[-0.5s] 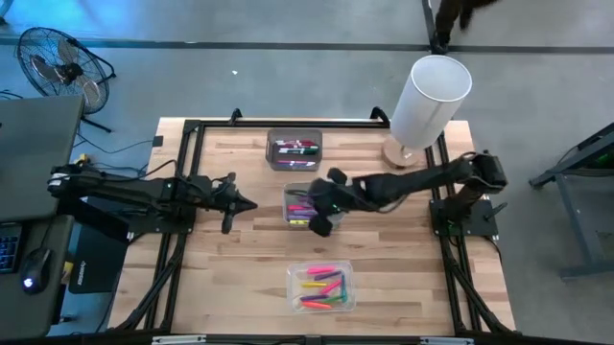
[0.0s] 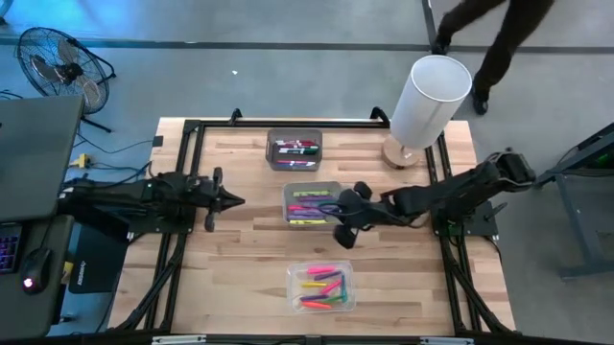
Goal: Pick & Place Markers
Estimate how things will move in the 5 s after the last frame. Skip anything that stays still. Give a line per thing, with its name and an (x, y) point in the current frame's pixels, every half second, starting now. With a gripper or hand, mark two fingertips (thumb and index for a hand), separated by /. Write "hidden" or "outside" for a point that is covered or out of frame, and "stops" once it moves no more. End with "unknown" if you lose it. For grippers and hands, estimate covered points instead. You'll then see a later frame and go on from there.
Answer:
human hand: outside outside outside outside outside outside outside outside (15, 293)/(32, 270) (16, 282)/(26, 265) (17, 276)/(25, 258)
robot's right gripper: (330, 214)/(330, 214) (339, 211)/(339, 210) (359, 215)/(359, 214) (377, 217)/(377, 217) (387, 204)/(387, 204) (386, 192)/(386, 192) stops

